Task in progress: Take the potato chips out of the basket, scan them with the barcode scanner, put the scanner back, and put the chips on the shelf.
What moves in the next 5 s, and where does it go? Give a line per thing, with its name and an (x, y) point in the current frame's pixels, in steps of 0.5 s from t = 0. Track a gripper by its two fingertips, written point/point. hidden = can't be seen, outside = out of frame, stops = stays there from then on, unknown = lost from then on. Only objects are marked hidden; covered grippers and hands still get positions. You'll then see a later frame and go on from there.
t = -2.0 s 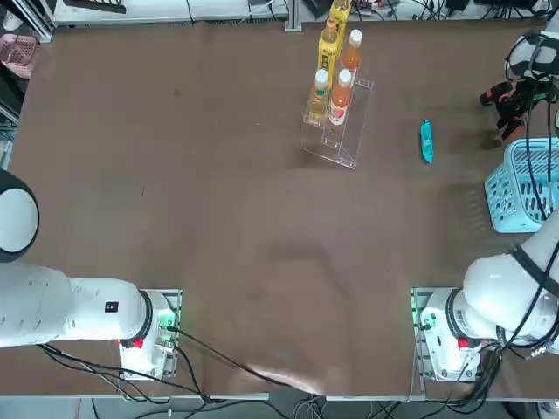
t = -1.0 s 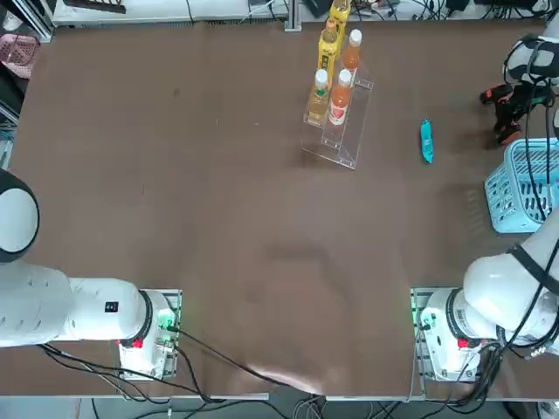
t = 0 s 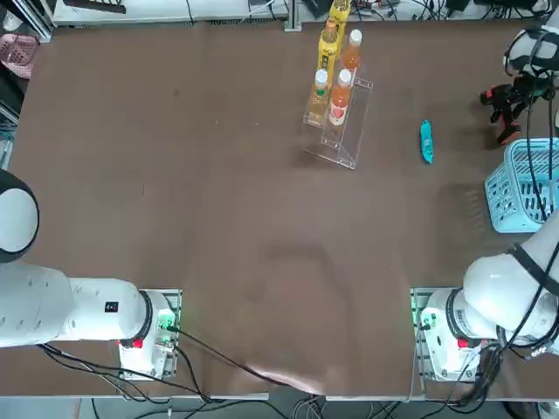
right gripper: (493, 121)/(512, 121) (476, 96)/(499, 96) (452, 94)/(477, 93) (436, 108)/(461, 108) (420, 121)/(445, 123) (412, 132)/(437, 135) (414, 138)/(438, 141) (417, 143)/(439, 146) (417, 145)/(439, 148) (418, 146)/(439, 149) (422, 149)/(437, 149)

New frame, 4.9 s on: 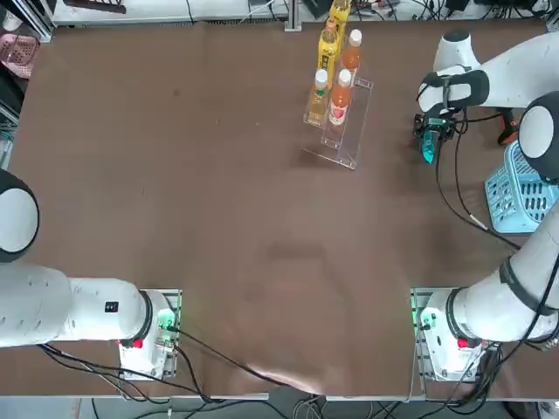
teal potato chip packet: (428, 141) (431, 142) (431, 142) (430, 139) (430, 119) (413, 118) (391, 123) (369, 128) (363, 129) stops
right gripper: (421, 148)/(438, 149) (424, 149)/(436, 150) (425, 149)/(436, 150) (424, 146)/(435, 147) (422, 126)/(435, 127) (405, 124)/(419, 126) (383, 127)/(397, 130) (361, 131)/(375, 135) (354, 132)/(369, 136) stops

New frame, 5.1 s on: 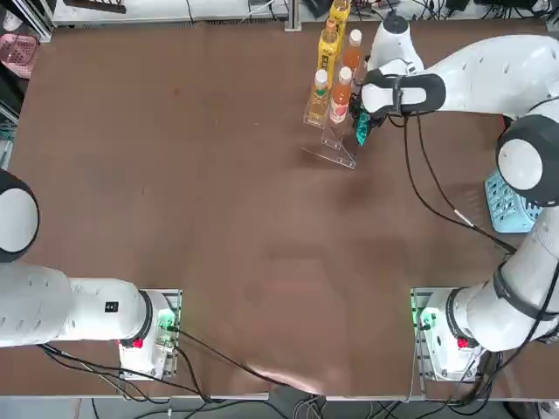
teal potato chip packet: (363, 125) (369, 115) (367, 113) (365, 114) (363, 120) (362, 122) (358, 126) (355, 127) stops
right gripper: (355, 127)/(369, 132) (360, 117)/(373, 123) (359, 114)/(372, 120) (356, 116)/(370, 122) (355, 122)/(369, 128) (354, 124)/(368, 130) (352, 124)/(367, 131) (349, 122)/(369, 132) (357, 118)/(379, 128) (385, 110)/(406, 117) (416, 91)/(439, 97)

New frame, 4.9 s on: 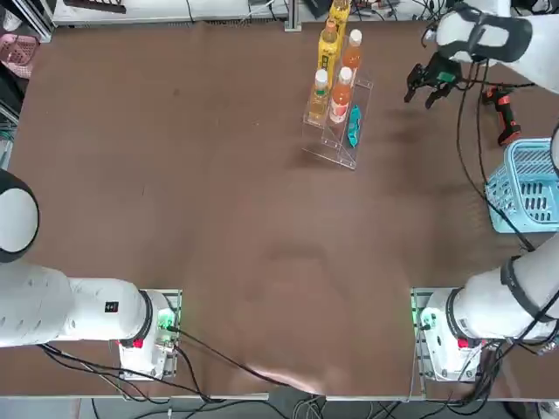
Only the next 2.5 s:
right gripper: (406, 100)/(428, 107) (446, 64)/(471, 68) (476, 35)/(504, 36) (484, 22)/(513, 23) (476, 20)/(505, 21) (468, 17)/(498, 19)

